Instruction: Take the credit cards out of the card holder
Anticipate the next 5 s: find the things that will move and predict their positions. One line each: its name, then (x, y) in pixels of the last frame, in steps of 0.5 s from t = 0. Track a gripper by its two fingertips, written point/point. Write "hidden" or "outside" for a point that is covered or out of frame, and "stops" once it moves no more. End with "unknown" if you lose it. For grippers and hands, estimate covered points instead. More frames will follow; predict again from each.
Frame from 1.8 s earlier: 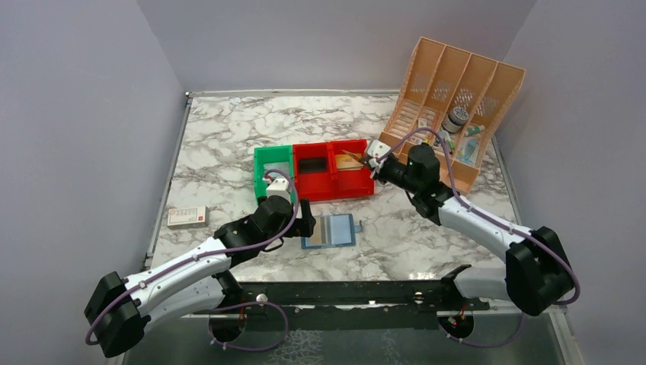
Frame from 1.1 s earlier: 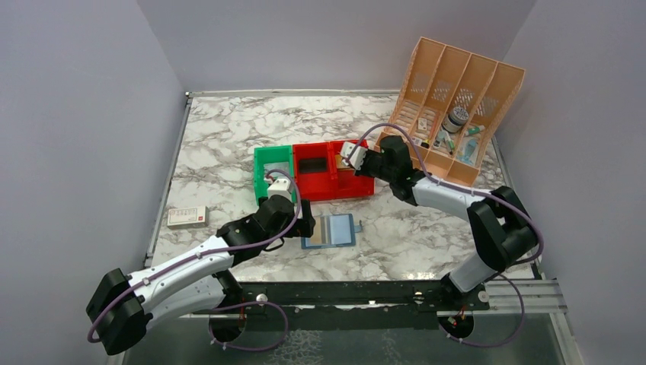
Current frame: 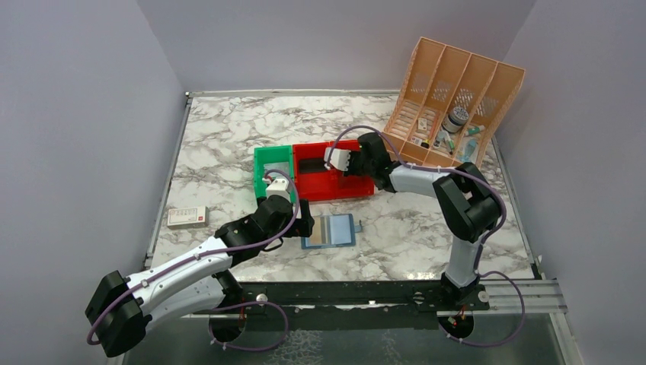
robot's left gripper: (285, 218)/(312, 220) (284, 218)/(312, 220) (284, 218)/(312, 220) (284, 217)/(311, 219) (281, 217)/(308, 218) (277, 219)/(305, 218) (271, 221)/(299, 218) (269, 220)/(297, 216) (269, 220)/(297, 216) (270, 221)/(298, 218) (280, 223)/(307, 222)
robot's right gripper: (349, 162)/(350, 159) (350, 167)/(351, 162) (350, 161)/(352, 154) (350, 166)/(369, 150) (337, 186)/(352, 175) (319, 210)/(334, 204) (317, 219)/(332, 214) (310, 224)/(328, 218) (311, 226)/(330, 220) (316, 223)/(326, 219) (320, 221)/(321, 221)

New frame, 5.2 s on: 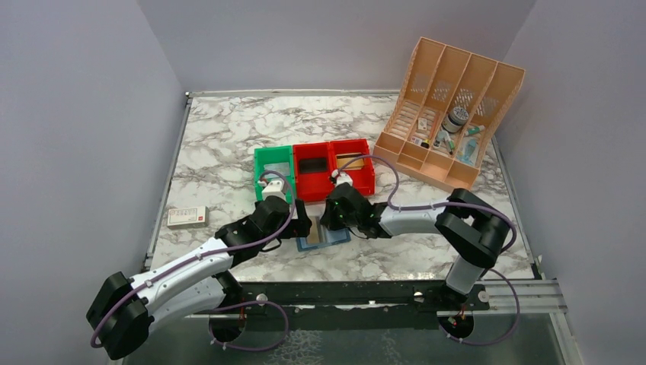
gold credit card: (313, 231) (314, 230) (314, 230) (316, 230) hidden hidden hidden (338, 228) stops
robot's left gripper: (284, 222)/(310, 222) (296, 222)/(314, 222) (303, 225)/(317, 226) (309, 228)/(320, 228) (318, 226)/(327, 227) (319, 227)/(331, 229) (327, 228)/(342, 230) (324, 226)/(339, 228) (318, 222)/(332, 224) (321, 225)/(332, 225) (325, 227)/(331, 227)
robot's right gripper: (322, 220)/(323, 220) (323, 220)/(324, 220) (324, 220)/(325, 220) (324, 220)/(325, 220) (322, 220)/(327, 220) (341, 208)/(349, 208) (353, 201)/(364, 201) (352, 204)/(361, 204) (337, 214)/(342, 213) (343, 222)/(347, 221) (343, 221)/(347, 220)

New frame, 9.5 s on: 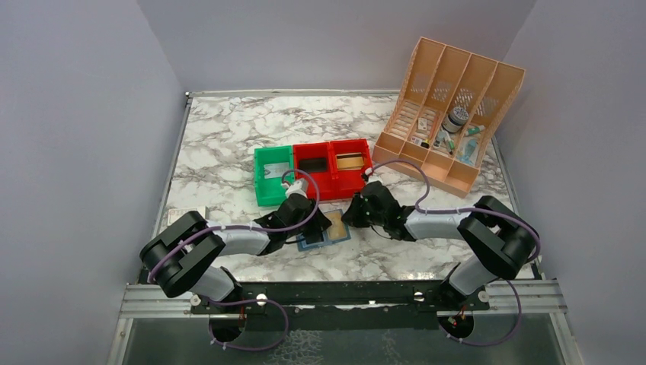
robot's left gripper: (326, 223)/(331, 222) (324, 224)/(326, 224) (326, 222)/(326, 222) (324, 223)/(324, 223) stops

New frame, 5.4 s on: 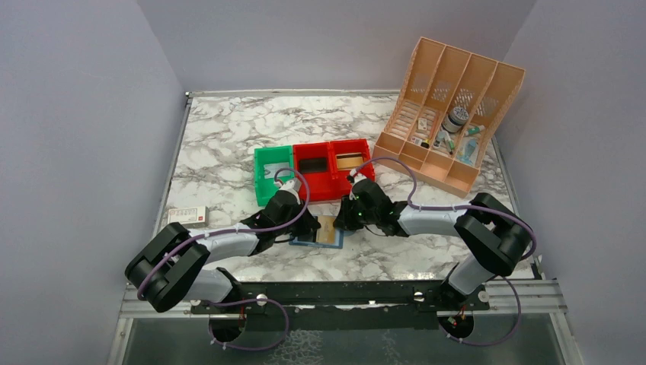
gold credit card: (326, 230) (323, 229) (322, 229) (321, 229) (323, 228) (324, 228) (321, 229) (320, 229) (317, 227) (304, 220) (301, 217)
robot's left gripper: (319, 224)/(320, 224) (317, 223)/(317, 223) (314, 223)/(314, 223) (314, 223)/(314, 223) (317, 226)/(320, 225) (318, 224)/(318, 224) (315, 225)/(315, 225) (315, 225)/(317, 225) (318, 226)/(318, 226) (303, 219)/(303, 219) (295, 216)/(295, 216)
robot's right gripper: (334, 224)/(337, 223) (334, 224)/(337, 223) (335, 224)/(338, 224) (325, 225)/(328, 224) (329, 225)/(333, 225) (330, 224)/(334, 224) (332, 224)/(336, 224) (324, 228)/(327, 227) (325, 227)/(328, 226) (330, 222)/(333, 221) (316, 222)/(319, 221)

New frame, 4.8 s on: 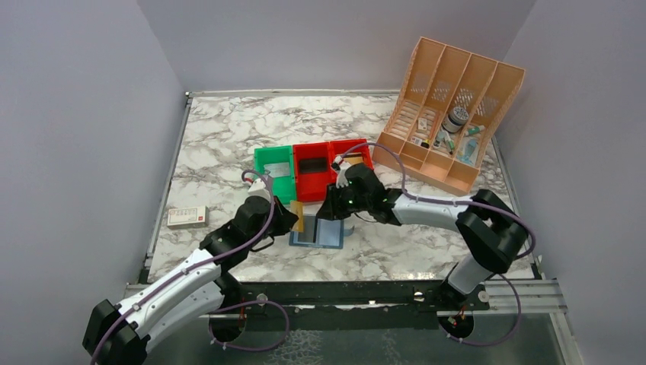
gold credit card: (297, 217) (307, 217) (316, 217) (322, 216) (325, 214) (329, 213) (331, 213) (339, 203) (352, 179) (358, 158) (352, 156)
robot's left gripper: (296, 216)/(296, 216) (301, 217)/(301, 217) (314, 218)/(314, 218) (324, 214)/(324, 214) (327, 214)/(327, 214) (327, 213)/(327, 213) (328, 213)/(328, 213) (319, 215)/(331, 218) (296, 217)/(317, 216) (288, 222)/(311, 219) (288, 221)/(312, 219)
robot's right gripper: (317, 216)/(320, 215) (319, 220)/(323, 219) (340, 200)/(354, 197) (340, 209)/(344, 206) (331, 217)/(332, 216) (332, 216)/(332, 215) (333, 216)/(333, 215) (340, 203)/(340, 203) (358, 183)/(359, 183) (365, 157)/(366, 157) (358, 157)/(358, 156)

